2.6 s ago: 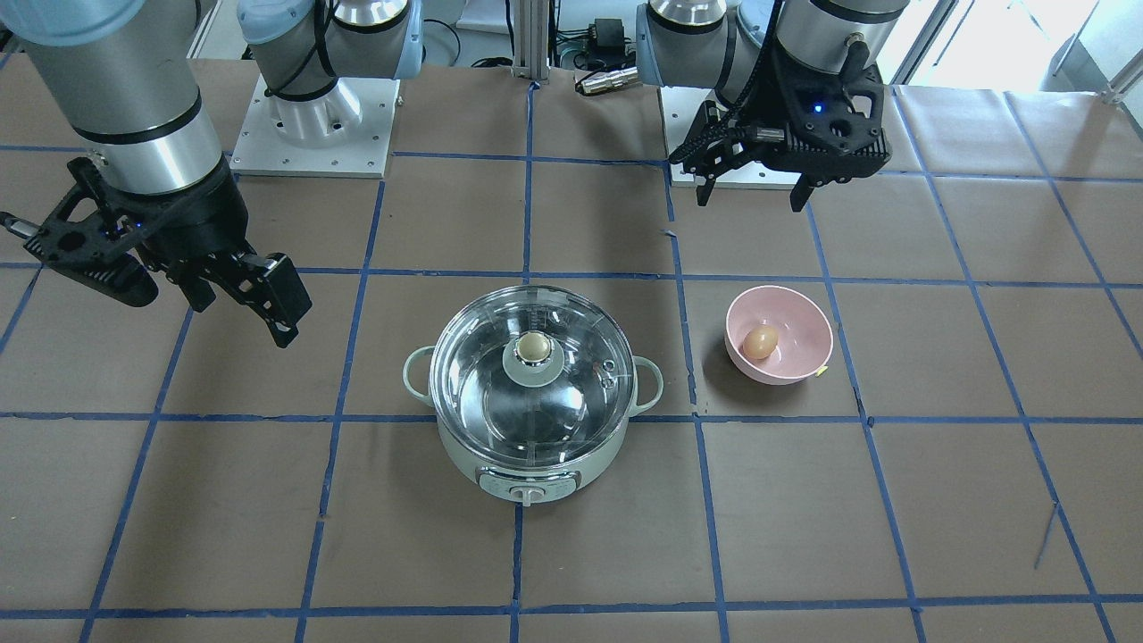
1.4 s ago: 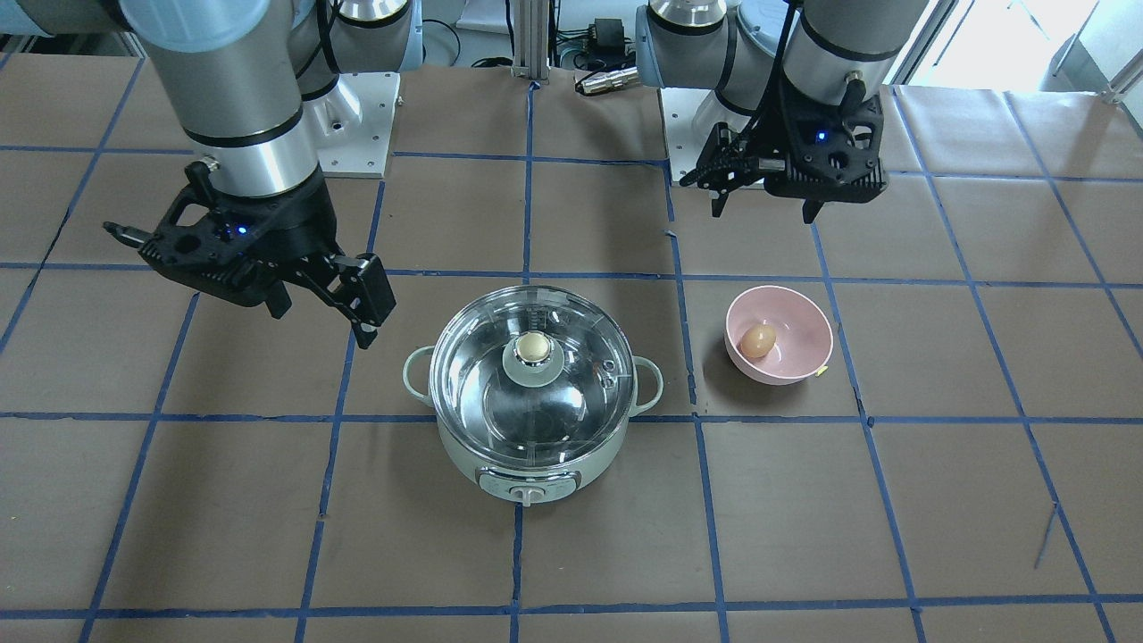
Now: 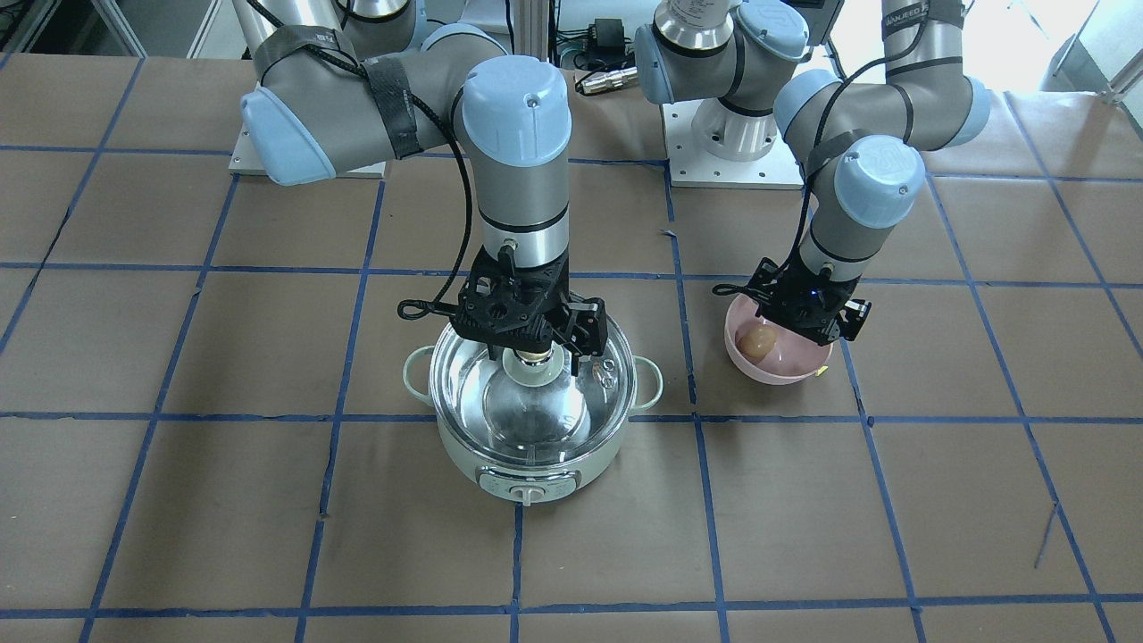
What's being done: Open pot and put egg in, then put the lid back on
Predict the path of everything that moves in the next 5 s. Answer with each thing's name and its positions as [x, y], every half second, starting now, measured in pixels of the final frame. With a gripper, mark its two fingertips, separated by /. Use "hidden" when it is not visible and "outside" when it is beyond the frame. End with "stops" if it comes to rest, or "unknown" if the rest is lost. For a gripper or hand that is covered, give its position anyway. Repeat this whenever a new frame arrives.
glass pot lid: [532, 370] [533, 371] [530, 371] [493, 368] [456, 365] [414, 361] [337, 349] [317, 345] stops
robot's right gripper: [572, 374]/[499, 359] [562, 374]/[509, 364] [552, 371]/[514, 365] [545, 372]/[505, 367] [498, 365]/[457, 359] [427, 356]/[385, 351] [337, 343]/[293, 339] [327, 340]/[283, 336] stops

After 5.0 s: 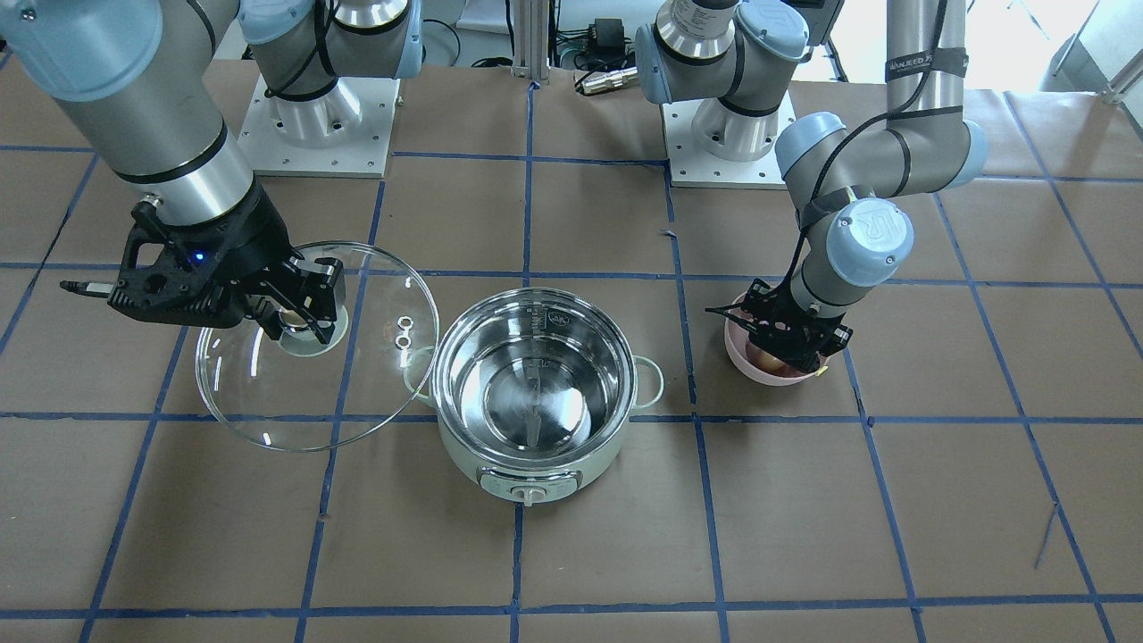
brown egg: [770, 355] [770, 356] [770, 357] [771, 358] [771, 359] hidden hidden hidden hidden hidden [651, 345]
robot's left gripper: [797, 347]/[755, 323] [796, 350]/[754, 326] [792, 362]/[750, 338] [790, 363]/[750, 340] [787, 362]/[748, 340] [784, 363]/[745, 340] [778, 361]/[747, 343] [776, 361]/[750, 346] [783, 362]/[756, 348] [773, 340]/[740, 329] [651, 342]/[615, 334]

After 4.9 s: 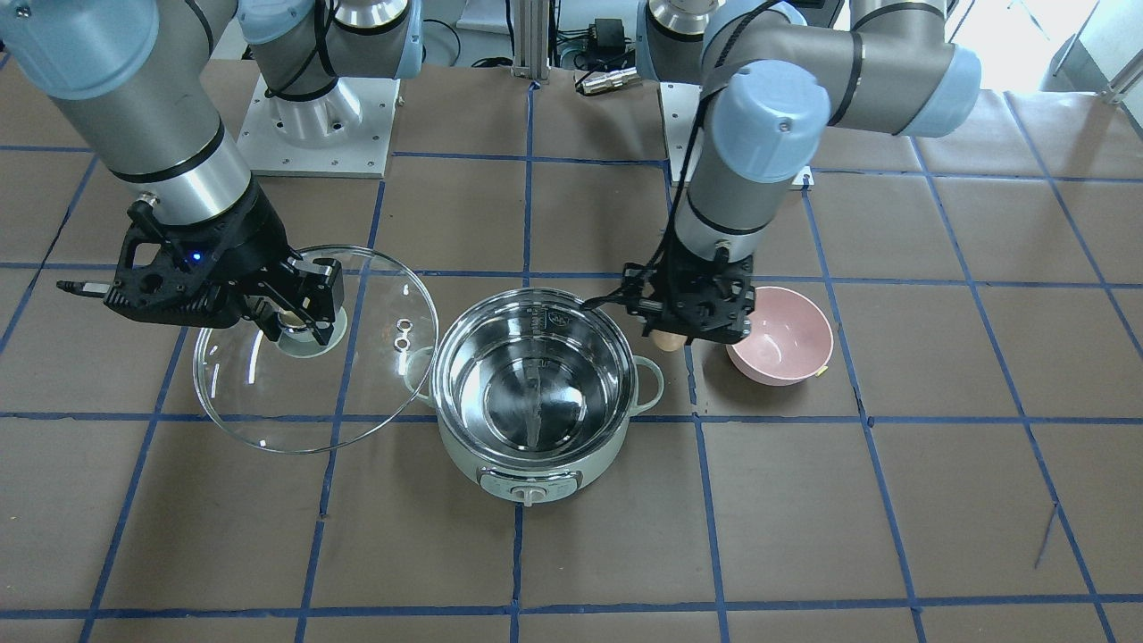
glass pot lid: [316, 348] [316, 348] [316, 348] [319, 348] [375, 354] [431, 359] [482, 364] [522, 368] stops
brown egg: [668, 334] [599, 379] [539, 419] [552, 407] [565, 409] [579, 410] [588, 411] stops
robot's left gripper: [688, 336]/[652, 329] [568, 377]/[533, 367] [556, 395]/[523, 383] [585, 382]/[518, 358] [663, 292]/[583, 272] [768, 216]/[682, 206] [789, 206]/[703, 198] [791, 205]/[704, 196] [789, 206]/[703, 196] [800, 204]/[714, 196] [801, 201]/[716, 193]
robot's right gripper: [327, 341]/[283, 337] [326, 341]/[282, 337] [327, 341]/[283, 337] [329, 340]/[285, 337] [356, 337]/[312, 333] [432, 341]/[390, 336] [497, 357]/[457, 351] [535, 367]/[497, 360] [543, 368]/[505, 361] [541, 370]/[502, 363] [550, 366]/[512, 359]

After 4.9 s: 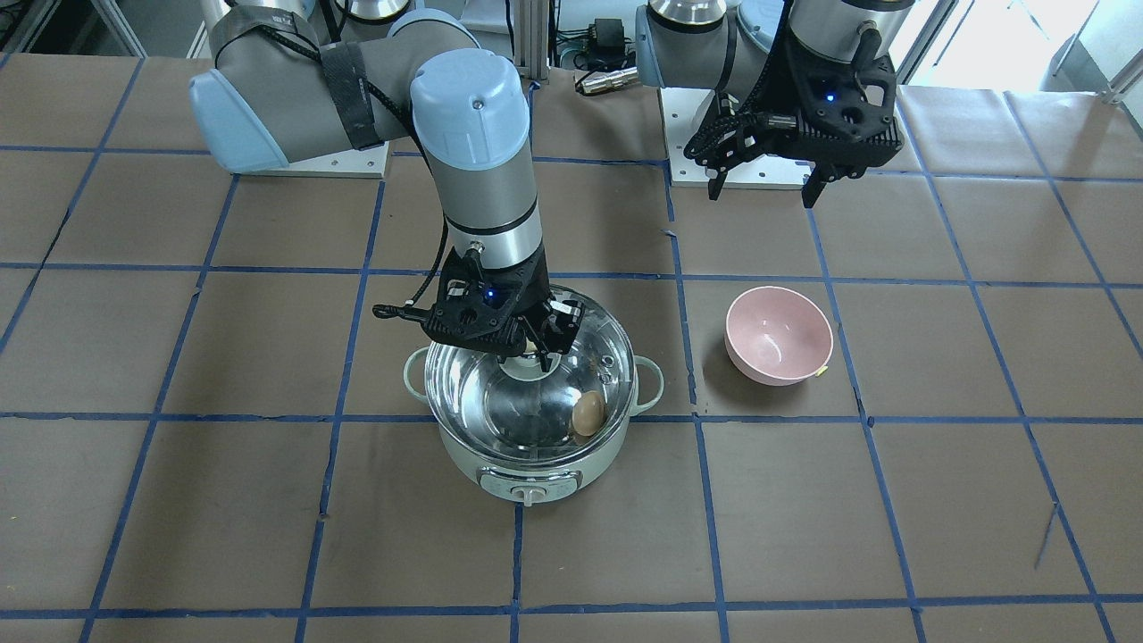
robot's right gripper: [548, 367]/[510, 359] [551, 368]/[513, 360] [551, 369]/[513, 362] [551, 370]/[514, 362] [551, 370]/[513, 363] [551, 371]/[514, 364] [555, 372]/[510, 363] [559, 374]/[497, 362] [471, 385]/[394, 378] [279, 361]/[184, 354] [257, 346]/[162, 339]

